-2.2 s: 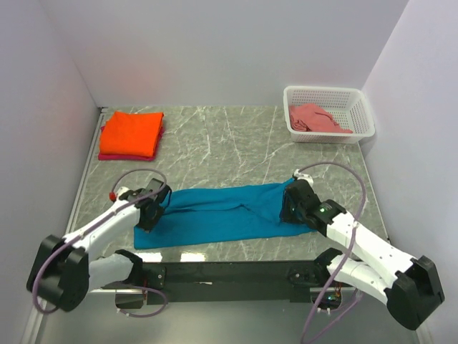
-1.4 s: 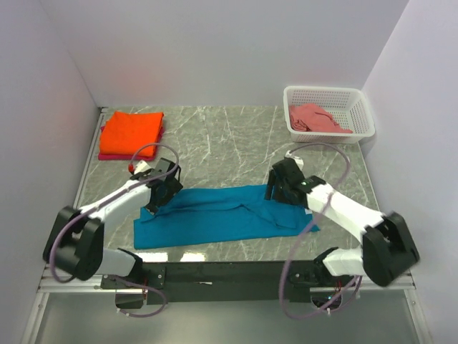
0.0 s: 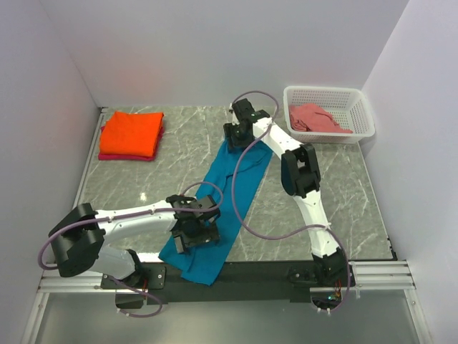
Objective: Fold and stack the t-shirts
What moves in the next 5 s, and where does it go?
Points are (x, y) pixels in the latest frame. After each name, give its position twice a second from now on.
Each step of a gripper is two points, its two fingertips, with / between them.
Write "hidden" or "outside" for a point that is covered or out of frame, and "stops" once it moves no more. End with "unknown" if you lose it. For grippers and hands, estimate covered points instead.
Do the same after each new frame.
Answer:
teal t-shirt: (218, 210) (217, 208) (220, 204) (231, 199) (237, 183) (239, 179) (239, 179) (239, 179) (238, 182) (238, 188) (239, 170)
robot's left gripper: (190, 253)/(215, 244) (196, 234)/(221, 230) (206, 247)/(229, 249) (232, 236)/(254, 239) (239, 221)/(261, 225) (201, 238)/(225, 239) (208, 245)/(219, 244) (215, 246)/(215, 246) (210, 248)/(210, 248) (209, 250)/(209, 250) (218, 209)/(218, 209)
robot's right gripper: (229, 151)/(241, 150) (237, 156)/(254, 154) (230, 194)/(249, 192) (229, 167)/(247, 168) (232, 150)/(250, 150) (256, 163)/(276, 167) (269, 206)/(288, 211) (261, 235)/(277, 238) (266, 247)/(266, 247) (262, 253)/(262, 253) (260, 208)/(260, 208)

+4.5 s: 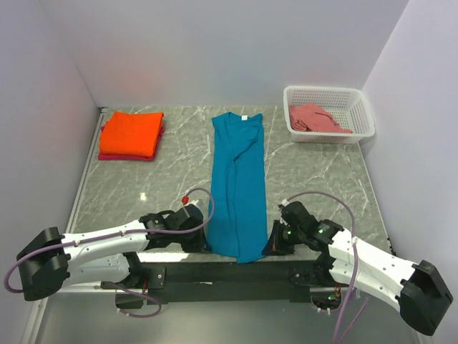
teal t-shirt: (238, 188) (239, 170) (238, 161) (238, 157) (239, 156) (239, 156) (239, 156) (239, 156) (239, 157) (237, 158) (237, 160)
robot's left gripper: (209, 250)/(209, 250) (218, 209)/(218, 209) (216, 173)/(216, 173) (216, 157)/(216, 157) (214, 153)/(225, 151) (199, 171)/(221, 166) (207, 187)/(215, 185) (211, 190)/(213, 190) (213, 190)/(213, 190) (211, 193)/(211, 193) (211, 194)/(211, 194)
robot's right gripper: (262, 253)/(262, 253) (260, 208)/(260, 208) (265, 171)/(265, 171) (261, 157)/(261, 157) (257, 150)/(266, 153) (255, 172)/(273, 177) (239, 174)/(255, 177) (217, 150)/(233, 153) (237, 149)/(254, 153) (259, 196)/(274, 200) (258, 196)/(263, 197)

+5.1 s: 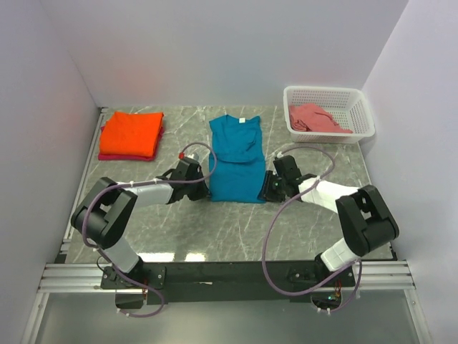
teal t-shirt: (237, 160) (238, 178) (237, 183) (235, 173) (235, 166) (234, 163) (233, 163) (233, 164) (236, 165) (229, 186) (223, 199)
robot's left gripper: (211, 195)/(211, 195) (215, 212)/(215, 212) (215, 218)/(215, 218) (207, 174)/(207, 174) (205, 149)/(205, 149) (202, 144)/(202, 144) (191, 151)/(209, 140) (216, 159)/(236, 151) (223, 181)/(243, 176) (209, 200)/(229, 196) (196, 194)/(218, 190)
robot's right gripper: (258, 198)/(264, 199) (260, 217)/(260, 217) (268, 213)/(268, 213) (270, 174)/(270, 174) (266, 150)/(266, 150) (254, 139)/(254, 139) (242, 134)/(255, 138) (239, 133)/(251, 138) (229, 136)/(239, 142) (230, 169)/(244, 172) (241, 155)/(257, 157)

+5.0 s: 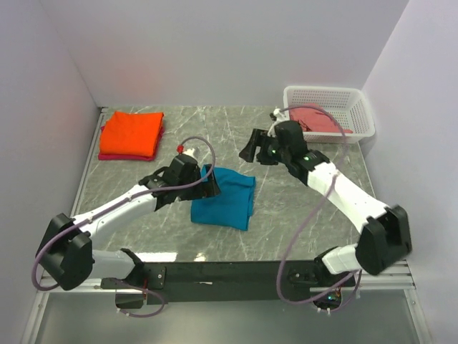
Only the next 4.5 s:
teal t-shirt: (223, 199) (223, 199) (205, 181) (187, 163) (155, 139) (138, 127) (133, 125) (129, 127) (126, 128) (124, 129)
robot's left gripper: (197, 194)/(219, 191) (191, 195)/(210, 191) (208, 188)/(208, 188) (181, 163)/(181, 163) (142, 125)/(142, 125) (138, 108)/(138, 108) (121, 113)/(122, 113) (93, 132)/(113, 124) (96, 106)/(116, 92) (195, 181)/(216, 176)
robot's right gripper: (240, 155)/(255, 156) (257, 172)/(273, 173) (261, 175)/(278, 177) (273, 179)/(291, 181) (277, 180)/(296, 182) (277, 183)/(295, 185) (278, 185)/(297, 187) (278, 184)/(297, 187) (281, 181)/(301, 185) (285, 180)/(304, 186)

